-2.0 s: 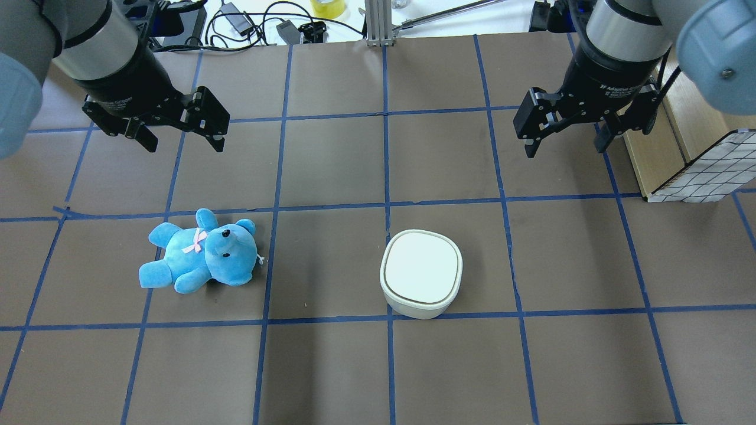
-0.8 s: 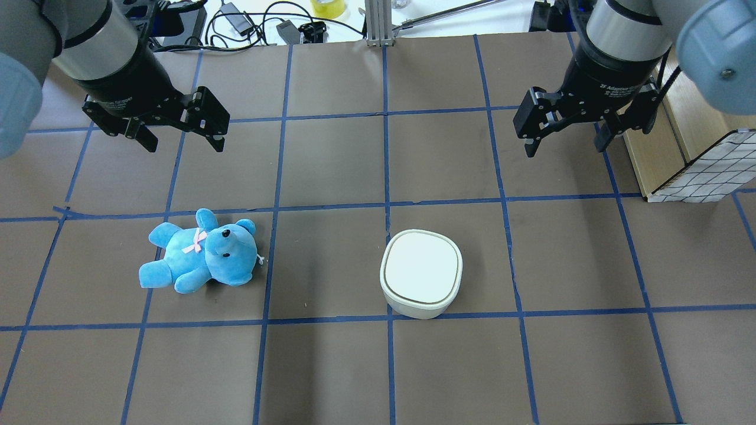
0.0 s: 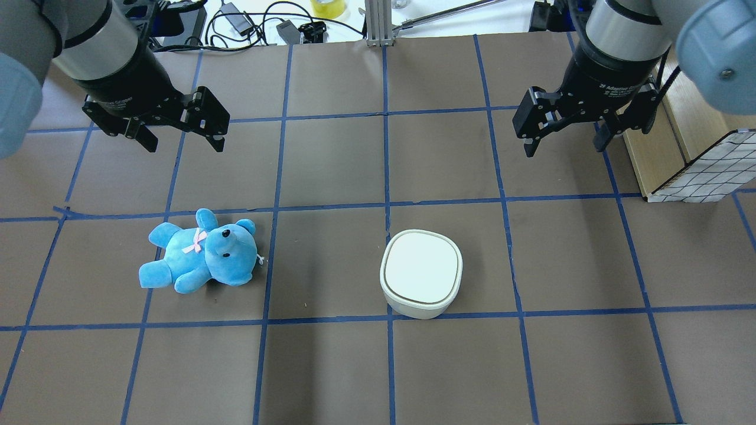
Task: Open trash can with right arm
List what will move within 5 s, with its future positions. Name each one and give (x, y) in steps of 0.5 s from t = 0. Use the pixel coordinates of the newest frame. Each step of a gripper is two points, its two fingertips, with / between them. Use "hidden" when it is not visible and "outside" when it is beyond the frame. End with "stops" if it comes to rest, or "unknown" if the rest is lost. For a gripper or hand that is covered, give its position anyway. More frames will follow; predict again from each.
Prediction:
robot's right gripper: (531, 151)/(595, 147) (527, 149)/(592, 148) (461, 170)/(523, 175) (425, 220)/(448, 223) (418, 252)/(418, 252) (429, 252)/(430, 252) (441, 264)/(441, 264) (441, 266)/(441, 266) (442, 257)/(442, 257) (454, 223)/(454, 223) (514, 178)/(514, 178)

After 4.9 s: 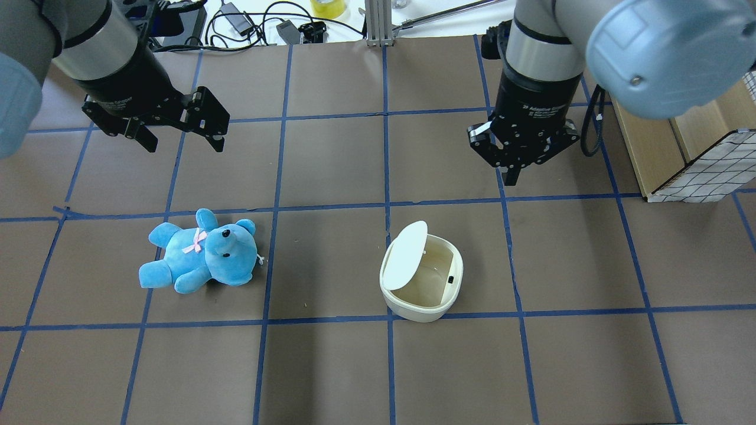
robot's right gripper: (506, 182)/(506, 182) (552, 163)/(552, 163) (563, 157)/(564, 157) (538, 151)/(584, 146) (532, 146)/(596, 139) (540, 134)/(604, 127) (555, 121)/(620, 115) (555, 120)/(621, 114) (553, 120)/(619, 114) (550, 118)/(617, 116) (535, 116)/(602, 113)

